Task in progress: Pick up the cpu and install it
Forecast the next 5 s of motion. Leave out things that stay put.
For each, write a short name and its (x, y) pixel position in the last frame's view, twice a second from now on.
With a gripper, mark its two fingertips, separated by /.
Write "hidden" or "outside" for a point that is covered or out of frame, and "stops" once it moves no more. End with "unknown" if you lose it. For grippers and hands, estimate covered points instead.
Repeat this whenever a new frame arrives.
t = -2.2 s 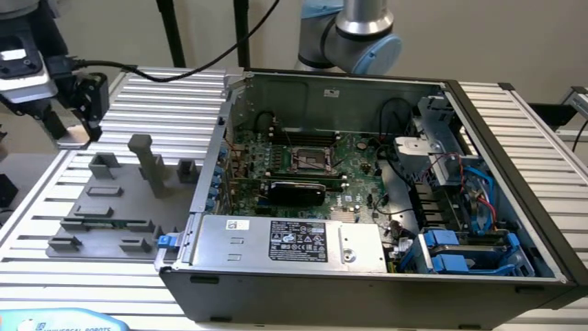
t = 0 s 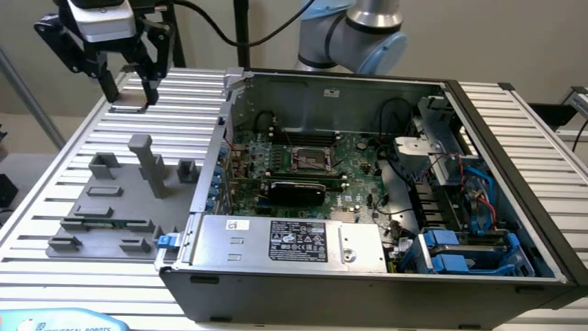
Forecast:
silver square CPU: (130, 102) (149, 102) (167, 101) (185, 100) (203, 100) (221, 100) (239, 100) (256, 101) (272, 103) (287, 104) (300, 104)
gripper: (151, 105)/(117, 104) (169, 105)/(134, 103) (186, 104)/(152, 103) (203, 104)/(170, 102) (221, 104)/(188, 102) (237, 104)/(205, 103) (254, 105)/(222, 104) (270, 107)/(239, 105) (286, 108)/(255, 107) (300, 109)/(271, 108) (313, 109)/(284, 108)

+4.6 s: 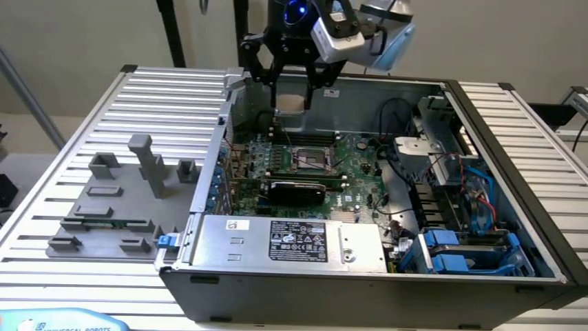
silver square CPU: (290, 104) (302, 104) (311, 104) (319, 103) stops
gripper: (303, 109)/(274, 108) (315, 109)/(287, 108) (324, 109)/(297, 107) (330, 108)/(304, 106) (333, 106)/(307, 105) stops

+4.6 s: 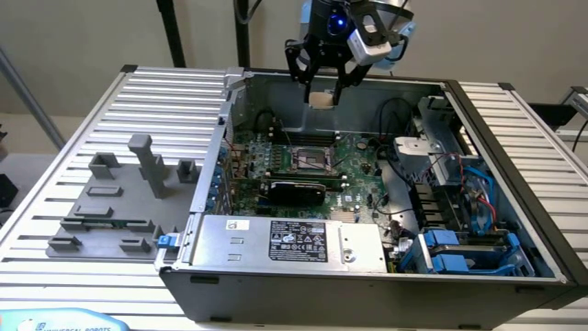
gripper: (333, 105)/(308, 103) (333, 106)/(308, 103) (333, 107)/(309, 103) (334, 108)/(309, 103) (334, 109)/(310, 103) (334, 111)/(311, 103) (334, 112)/(311, 103) (333, 113)/(312, 103) stops

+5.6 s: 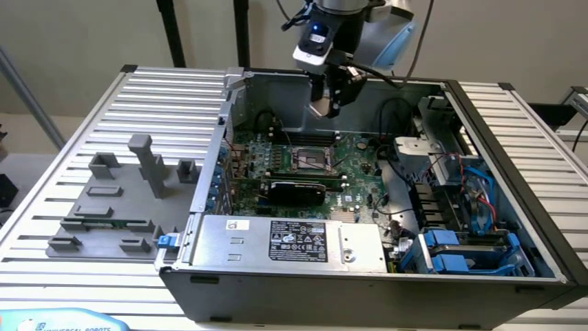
silver square CPU: (322, 107) (323, 107) (324, 109) (324, 110) (325, 112) (325, 113) (323, 116) (319, 119) (316, 122) (316, 125) (315, 129)
gripper: (331, 118)/(317, 105) (331, 120)/(318, 105) (330, 121)/(319, 106) (329, 122)/(321, 107) (328, 124)/(322, 108) (327, 126)/(323, 110) (324, 128)/(321, 112) (317, 130)/(315, 115) (315, 135)/(313, 119) (314, 140)/(312, 124) (315, 143)/(313, 127)

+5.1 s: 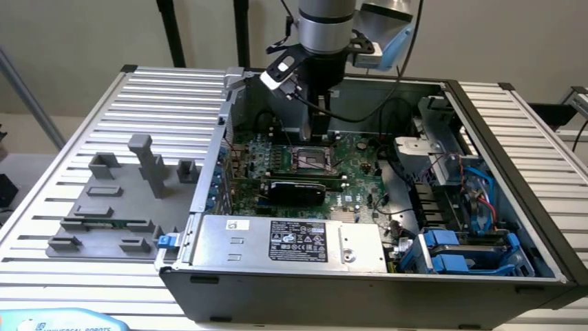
silver square CPU: (315, 130) (317, 133) (318, 138) (317, 141) (316, 144) (316, 147) (314, 151) (314, 153) stops
gripper: (315, 144)/(313, 128) (315, 148)/(314, 131) (317, 151)/(315, 135) (316, 154)/(315, 138) (315, 157)/(314, 141) (315, 160)/(313, 144) (315, 162)/(313, 146) (314, 165)/(312, 149) stops

